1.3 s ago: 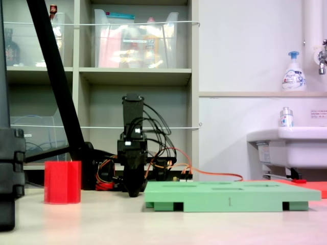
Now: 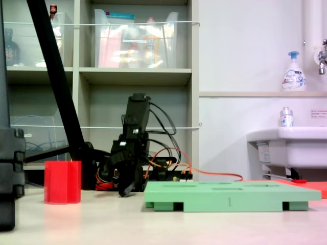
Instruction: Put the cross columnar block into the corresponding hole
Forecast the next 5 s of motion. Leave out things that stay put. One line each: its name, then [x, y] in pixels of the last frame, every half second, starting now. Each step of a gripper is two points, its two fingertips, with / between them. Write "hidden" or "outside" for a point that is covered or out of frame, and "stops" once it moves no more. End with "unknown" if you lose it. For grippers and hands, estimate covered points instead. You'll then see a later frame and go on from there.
red cross-shaped block: [62, 182] [62, 182] [62, 182] [62, 182] [62, 182] [62, 182] [91, 167] [124, 149] [157, 132] [198, 140] [233, 151]
black robot gripper: [104, 180]/[123, 195] [98, 150]/[127, 161] [72, 105]/[116, 132] [49, 127]/[102, 156] [36, 148]/[90, 179] [28, 160]/[87, 189] [61, 150]/[114, 170] [100, 137]/[145, 147] [139, 124]/[177, 124] [180, 136]/[216, 129] [213, 149]/[249, 137]

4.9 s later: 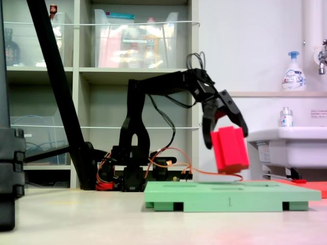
red cross-shaped block: [230, 150] [243, 155] [252, 159] [253, 160] [257, 167] [260, 174] [261, 179] [261, 182] stops
black robot gripper: [209, 148]/[246, 136] [222, 153]/[259, 141] [229, 156]/[267, 144] [230, 158]/[268, 147] [235, 164]/[272, 153] [234, 165]/[274, 156] [219, 139]/[268, 137] [197, 123]/[247, 127] [150, 141]/[165, 152] [132, 165]/[132, 175] [131, 194]/[132, 196]

